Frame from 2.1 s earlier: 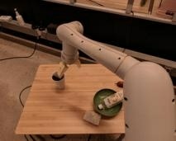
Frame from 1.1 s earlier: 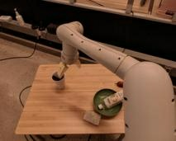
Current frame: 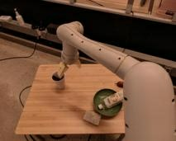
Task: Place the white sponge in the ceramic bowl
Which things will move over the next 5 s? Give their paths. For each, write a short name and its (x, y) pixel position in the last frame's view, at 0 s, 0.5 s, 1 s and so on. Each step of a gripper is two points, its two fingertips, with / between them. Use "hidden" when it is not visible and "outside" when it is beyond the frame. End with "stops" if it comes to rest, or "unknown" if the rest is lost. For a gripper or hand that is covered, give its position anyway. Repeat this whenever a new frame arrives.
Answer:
robot's right gripper: (80, 70)/(64, 79) (79, 71)/(63, 80) (74, 83)/(62, 98) (81, 96)/(70, 113) (81, 95)/(70, 113) (74, 102)/(65, 121) (76, 107)/(71, 127) (82, 110)/(77, 130) (89, 110)/(84, 130) (91, 108)/(86, 128) (92, 108)/(87, 128)

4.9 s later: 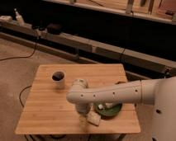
white sponge: (92, 118) (92, 118) (92, 118) (92, 118) (92, 118) (93, 119) (92, 116) (90, 110) (92, 104) (95, 101) (100, 99)
green ceramic bowl: (108, 103) (108, 103) (108, 103) (108, 103) (108, 103) (108, 103) (108, 102) (109, 101) (111, 99) stops
white labeled bottle: (114, 100) (114, 100) (114, 100) (114, 100) (114, 100) (114, 100) (114, 100) (115, 99) (116, 98) stops
robot's right gripper: (91, 108)/(87, 128) (92, 109)/(88, 128) (91, 109)/(89, 128) (91, 110)/(90, 129) (91, 110)/(89, 128) (90, 114)/(89, 123) (88, 113)/(88, 123) (88, 103)/(87, 113) (93, 97)/(92, 107) (96, 92)/(94, 102) (101, 90)/(99, 100)

